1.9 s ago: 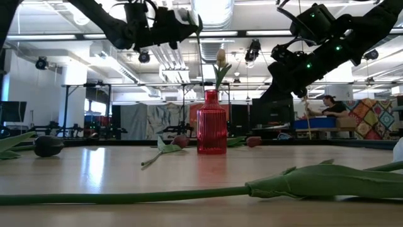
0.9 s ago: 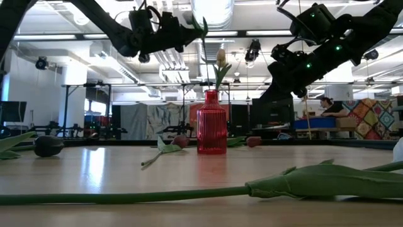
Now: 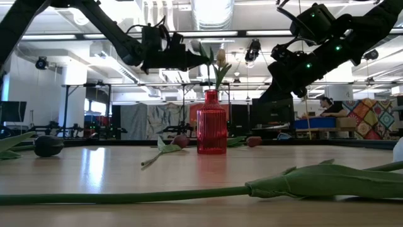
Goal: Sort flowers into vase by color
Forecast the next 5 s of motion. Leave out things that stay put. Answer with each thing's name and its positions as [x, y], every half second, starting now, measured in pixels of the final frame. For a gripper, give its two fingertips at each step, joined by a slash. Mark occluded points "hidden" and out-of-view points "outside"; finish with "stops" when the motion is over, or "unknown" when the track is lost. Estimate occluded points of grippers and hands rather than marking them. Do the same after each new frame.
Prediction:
small white tulip: [208, 79] [208, 90] [206, 97] [207, 98] [207, 98] [207, 98] [207, 98] [207, 98] hidden hidden hidden
robot's left gripper: [208, 60]/[208, 60] [206, 72]/[206, 70] [199, 82]/[199, 81] [189, 88]/[189, 87] [176, 92]/[174, 92] [165, 80]/[160, 79] [134, 82]/[130, 79] [168, 81]/[167, 80] [271, 142]/[281, 145] [258, 174]/[270, 184] [257, 184]/[258, 185]
robot's right gripper: [259, 102]/[259, 102] [259, 102]/[259, 102] [259, 102]/[259, 102] [260, 102]/[260, 102] [259, 102]/[259, 102] [259, 102]/[259, 102] [258, 102]/[258, 102] [260, 105]/[260, 105] [263, 109]/[263, 109] stops

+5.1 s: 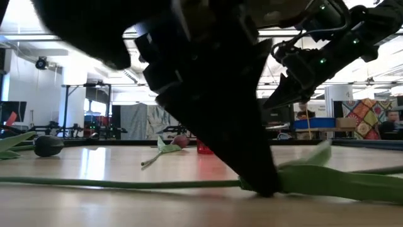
large white tulip: [249, 182] [217, 73] [162, 35] [181, 33] [199, 33] [210, 50] [211, 63] [211, 70] [208, 90] stops
robot's left gripper: [253, 175]/[254, 176] [221, 70]/[221, 70] [177, 14]/[177, 14] [181, 11]/[181, 11] [199, 13]/[199, 13] [209, 35]/[209, 35] [210, 45]/[210, 45] [210, 55]/[210, 55] [209, 65]/[209, 63] [199, 75]/[198, 73] [177, 76]/[176, 75]
robot's right gripper: [264, 108]/[264, 108] [265, 107]/[265, 107] [260, 94]/[260, 94] [255, 84]/[255, 84] [251, 76]/[251, 76] [250, 74]/[250, 74] [248, 70]/[248, 70] [247, 68]/[247, 68] [247, 65]/[247, 65] [247, 66]/[247, 66] [250, 75]/[250, 75]

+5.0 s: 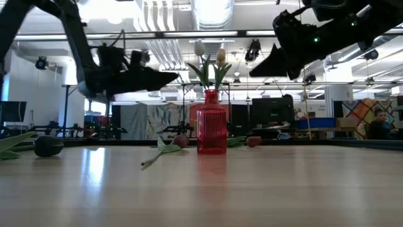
black tulip: hidden hidden hidden hidden hidden hidden hidden hidden [239, 43] [226, 35] [225, 37]
robot's left gripper: [177, 76]/[176, 75] [146, 79]/[146, 79] [140, 95]/[140, 95] [142, 95]/[142, 95] [142, 99]/[142, 99] [144, 99]/[144, 99] [143, 103]/[143, 103] [144, 99]/[144, 99] [145, 96]/[145, 96] [145, 95]/[145, 95] [147, 91]/[147, 91]
robot's right gripper: [250, 75]/[250, 75] [292, 109]/[292, 109] [343, 104]/[354, 109] outside outside outside outside [286, 86]/[286, 87] [229, 29]/[229, 29] [216, 11]/[216, 12] [215, 15]/[215, 15]

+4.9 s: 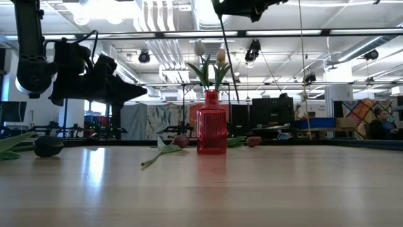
black tulip: [225, 37] [226, 40] [228, 43] [231, 45] [226, 36] [224, 32] [221, 40] [218, 50] [206, 68] stops
robot's right gripper: [215, 11]/[215, 12] [215, 14]/[215, 14] [223, 27]/[223, 27] [228, 27]/[229, 27] [229, 12]/[229, 13] [225, 6]/[225, 6] [224, 16]/[225, 17] [215, 36]/[215, 36] [202, 41]/[207, 46] [201, 36]/[207, 42] [219, 38]/[220, 39]

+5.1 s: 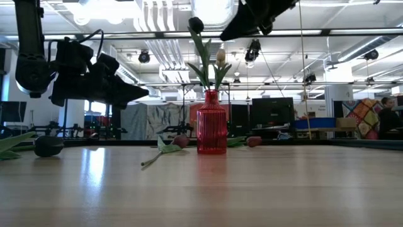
dark red tulip: [166, 150] [166, 150] [166, 150] [166, 150] [166, 150] [166, 150] [124, 141] [123, 95] [127, 57] [154, 41] [158, 42]
robot's left gripper: [148, 93]/[148, 93] [148, 93]/[148, 93] [149, 113]/[149, 113] [154, 133]/[154, 132] [163, 139]/[168, 135] [172, 152]/[176, 151] [157, 138]/[157, 138] [148, 72]/[148, 72] [147, 14]/[147, 14] outside outside
robot's right gripper: [222, 40]/[222, 40] [242, 65]/[242, 65] [254, 71]/[254, 71] [255, 71]/[255, 71] [257, 76]/[257, 76] [259, 78]/[259, 78] [260, 76]/[260, 76] [254, 59]/[254, 59] [208, 20]/[212, 27] outside outside

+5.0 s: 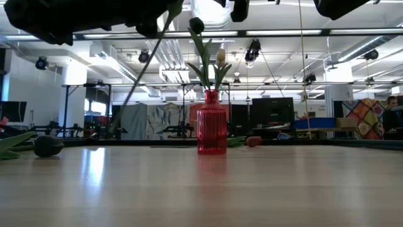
dark red tulip: [158, 42] [168, 38] [205, 20] [223, 16] [224, 21] [225, 24] [225, 24] [225, 26] [221, 32] [215, 40] [212, 50]
robot's left gripper: outside [181, 3]/outside [171, 34]/[167, 27] [146, 47]/[141, 40] [142, 53]/[138, 46] [143, 54]/[138, 46] [143, 54]/[138, 46] [143, 54]/[138, 46] [143, 54]/[138, 46] [143, 55]/[138, 48] [142, 57]/[137, 50]
robot's right gripper: outside outside outside outside outside outside outside outside outside [211, 2]/[212, 2] [206, 10]/[211, 13]

